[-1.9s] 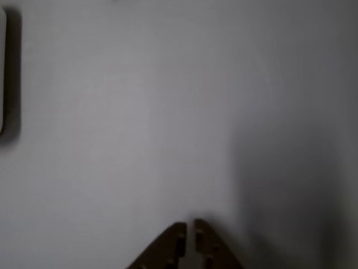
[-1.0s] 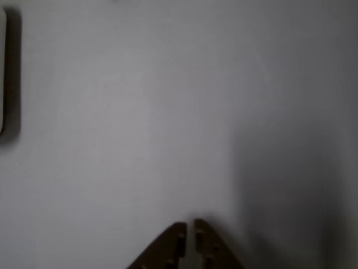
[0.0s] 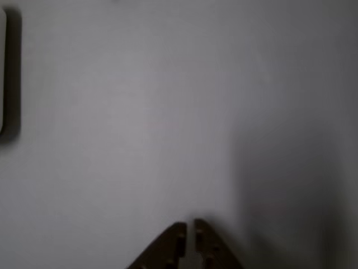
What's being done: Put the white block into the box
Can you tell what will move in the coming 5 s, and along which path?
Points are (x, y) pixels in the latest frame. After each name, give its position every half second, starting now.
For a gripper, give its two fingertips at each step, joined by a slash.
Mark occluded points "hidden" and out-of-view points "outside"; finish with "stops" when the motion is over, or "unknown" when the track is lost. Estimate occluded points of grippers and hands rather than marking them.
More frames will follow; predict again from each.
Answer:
white block: hidden (115, 1) (124, 19) (124, 23) (135, 53) (139, 78) (141, 118) (151, 155) (163, 191) (171, 195) (178, 189)

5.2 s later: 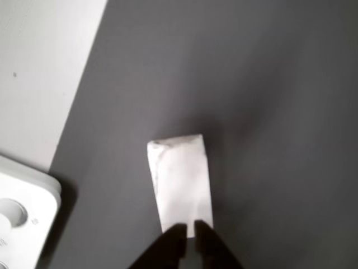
white block: (181, 186) (181, 187) (171, 185) (157, 180) (147, 177) (144, 177) (134, 178) (131, 184) (130, 192) (129, 200) (125, 210)
black gripper: (182, 225)/(199, 221) (182, 225)/(199, 221) (166, 222)/(199, 221) (126, 219)/(198, 219) (88, 221)/(198, 219) (66, 225)/(198, 219) (58, 227)/(198, 219) (56, 227)/(197, 219) stops

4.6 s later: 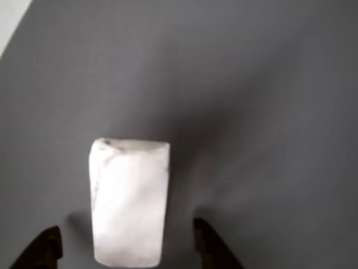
white block: (129, 202) (124, 212) (130, 217) (152, 217) (166, 215) stops
black gripper: (56, 227)/(197, 219) (54, 228)/(197, 219) (77, 222)/(197, 219) (112, 216)/(200, 219) (127, 216)/(203, 220) stops

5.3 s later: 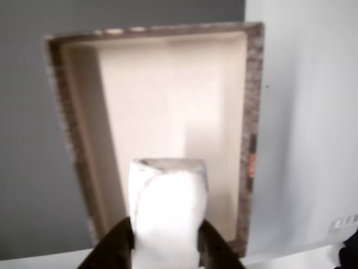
white block: (167, 215) (167, 215) (167, 215) (167, 215) (159, 216) (154, 202) (154, 175) (181, 170) (246, 217) (307, 243) (352, 258)
black gripper: (129, 217)/(204, 221) (129, 217)/(204, 221) (129, 217)/(204, 221) (129, 217)/(204, 221) (117, 218)/(200, 220) (80, 223)/(198, 220) (63, 226)/(197, 220) (73, 224)/(197, 220) (122, 219)/(197, 220) (157, 221)/(198, 220) (181, 224)/(198, 221)

